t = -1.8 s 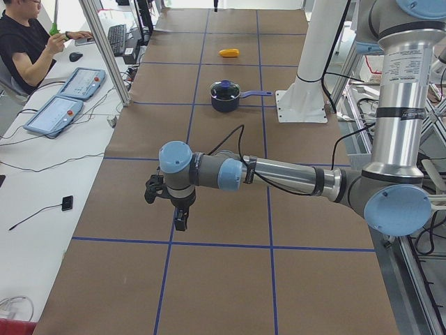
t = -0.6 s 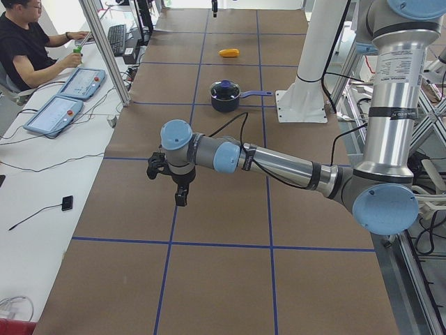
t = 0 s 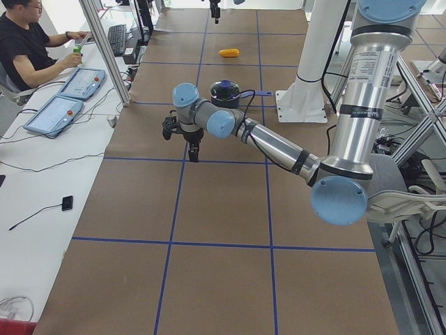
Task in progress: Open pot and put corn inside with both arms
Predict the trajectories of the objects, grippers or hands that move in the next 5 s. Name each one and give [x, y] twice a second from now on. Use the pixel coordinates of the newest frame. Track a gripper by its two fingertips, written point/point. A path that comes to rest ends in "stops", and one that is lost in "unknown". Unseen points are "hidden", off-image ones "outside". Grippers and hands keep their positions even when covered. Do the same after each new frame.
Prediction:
robot's left gripper: [196, 162]/[198, 144] [202, 132]/[202, 117] [211, 110]/[209, 97] [216, 97]/[215, 86] [226, 91]/[226, 80] [229, 88]/[230, 78] [228, 89]/[229, 78] stops
robot's right gripper: [217, 24]/[214, 19] [220, 29]/[216, 25] [223, 41]/[219, 36] [228, 50]/[224, 43] [236, 52]/[231, 46] [240, 54]/[235, 48] [240, 55]/[236, 49] [242, 57]/[237, 51] [239, 56]/[236, 51] [237, 55]/[234, 50] [234, 58]/[231, 53]

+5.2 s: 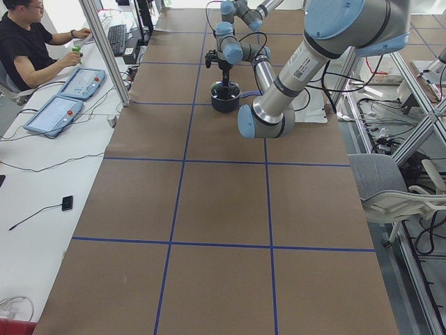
glass lid with blue knob: [225, 90] [223, 89] [220, 88] [211, 89] [203, 94] [198, 107] [197, 130] [196, 153] [196, 161] [196, 168] [196, 175]
yellow corn cob: hidden hidden hidden hidden [228, 70] [228, 79] [226, 87] [225, 96] stops
robot's left gripper: [226, 90]/[227, 81] [225, 90]/[226, 83] [221, 87]/[221, 79] [212, 85]/[212, 77] [202, 94]/[203, 85] [197, 106]/[200, 97] [193, 127]/[197, 117] [194, 154]/[199, 144] [194, 171]/[199, 160] [194, 178]/[199, 166] [183, 180]/[189, 163]
robot's right gripper: [233, 57]/[231, 54] [231, 55]/[230, 53] [226, 56]/[224, 53] [228, 62]/[225, 59] [234, 73]/[231, 71] [233, 80]/[230, 78] [228, 85]/[224, 83] [221, 74]/[215, 70] [211, 60]/[206, 57] [210, 58]/[204, 55] [208, 53]/[204, 49]

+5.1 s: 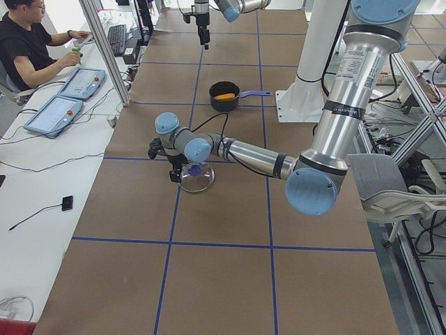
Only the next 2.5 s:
robot's left gripper: [180, 182]/[186, 165] [171, 215]/[181, 196] [183, 239]/[193, 218] [186, 243]/[195, 222] stops
robot's right gripper: [207, 50]/[203, 46] [197, 27]/[196, 21] [205, 17]/[205, 10] [221, 12]/[221, 5] [227, 8]/[227, 2] [227, 8]/[227, 2]

